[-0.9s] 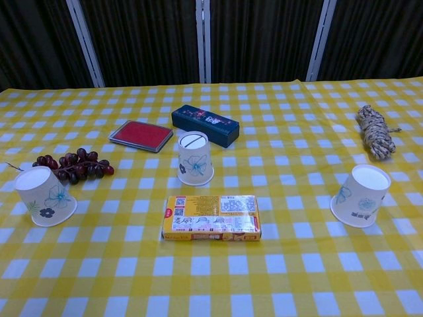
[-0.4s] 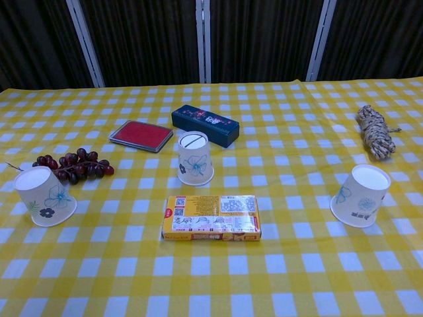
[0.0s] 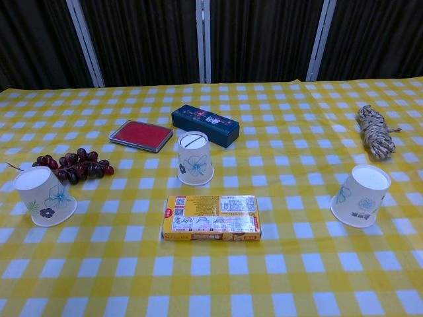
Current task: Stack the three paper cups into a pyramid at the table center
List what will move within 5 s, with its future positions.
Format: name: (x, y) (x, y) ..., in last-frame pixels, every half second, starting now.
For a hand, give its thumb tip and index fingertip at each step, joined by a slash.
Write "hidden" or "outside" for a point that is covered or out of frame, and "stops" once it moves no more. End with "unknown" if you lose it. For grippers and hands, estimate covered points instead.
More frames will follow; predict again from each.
white paper cup with flower and leaf print: (45, 197) (45, 197) (45, 197) (53, 190) (89, 162) (129, 148) (162, 156) (169, 160) stops
white floral paper cup with black line on its base: (195, 159) (195, 159) (195, 159) (195, 159) (195, 159) (196, 159) (202, 159) (210, 160) stops
left robot hand: outside (5, 189)/(38, 144) (26, 201)/(58, 164) (36, 190)/(61, 163) (73, 161)/(94, 136) (116, 146)/(132, 123) (151, 154)/(166, 131) (159, 158)/(175, 129) (136, 154)/(159, 94) (44, 137)/(73, 63) outside

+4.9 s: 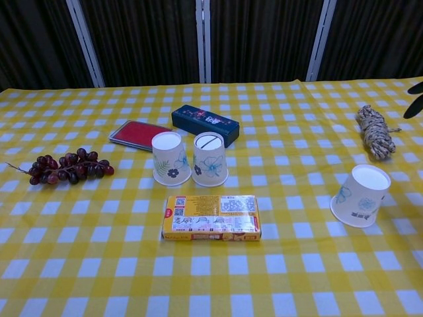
white paper cup with blue flowers and lettering: (361, 196) (361, 196) (361, 196) (359, 195) (350, 179) (314, 137) (248, 107) (205, 114) (189, 119) (188, 123) (187, 123)
right robot hand: (422, 158)/(405, 117) (409, 181)/(386, 142) (394, 199)/(366, 162) (377, 198)/(353, 163) (360, 179)/(344, 152) (324, 135)/(310, 107) (253, 104)/(241, 75) (207, 110)/(196, 84) (188, 116)/(179, 90) (186, 121)/(177, 94) (193, 121)/(177, 86)

